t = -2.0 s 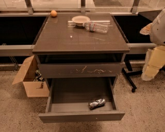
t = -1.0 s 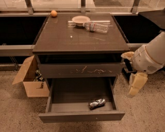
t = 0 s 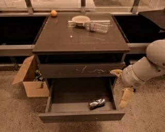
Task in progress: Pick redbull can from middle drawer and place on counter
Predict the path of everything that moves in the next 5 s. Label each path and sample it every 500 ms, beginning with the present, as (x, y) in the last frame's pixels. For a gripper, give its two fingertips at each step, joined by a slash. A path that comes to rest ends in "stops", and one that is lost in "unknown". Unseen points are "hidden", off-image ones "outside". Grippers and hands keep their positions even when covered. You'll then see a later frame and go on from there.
robot gripper: (110, 72)/(121, 108) (104, 83)/(114, 115) (100, 87)/(110, 118) (98, 89)/(107, 118) (96, 92)/(104, 118) (98, 88)/(106, 113) (100, 84)/(106, 109) (98, 83)/(104, 107) (95, 84)/(102, 107) (94, 86)/(100, 108) (93, 92)/(98, 108)

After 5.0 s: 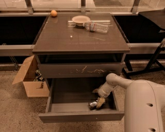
crushed silver redbull can: (97, 103) (94, 100) (95, 98) (95, 96) (94, 94) (90, 90) (83, 82) (80, 75) (77, 68) (74, 55) (71, 42)
robot gripper: (93, 92)/(98, 108) (93, 94)/(95, 104) (94, 93)/(96, 102) (94, 92)/(97, 101) (92, 89)/(96, 98) (89, 84)/(93, 94) (81, 76)/(87, 85) (78, 69)/(84, 79) (75, 62)/(81, 72) (72, 49)/(78, 59) (70, 35)/(75, 47)

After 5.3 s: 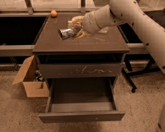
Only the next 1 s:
crushed silver redbull can: (70, 33) (65, 29) (63, 29)
robot gripper: (69, 26)/(73, 39) (63, 24)/(69, 36) (60, 24)/(66, 36)

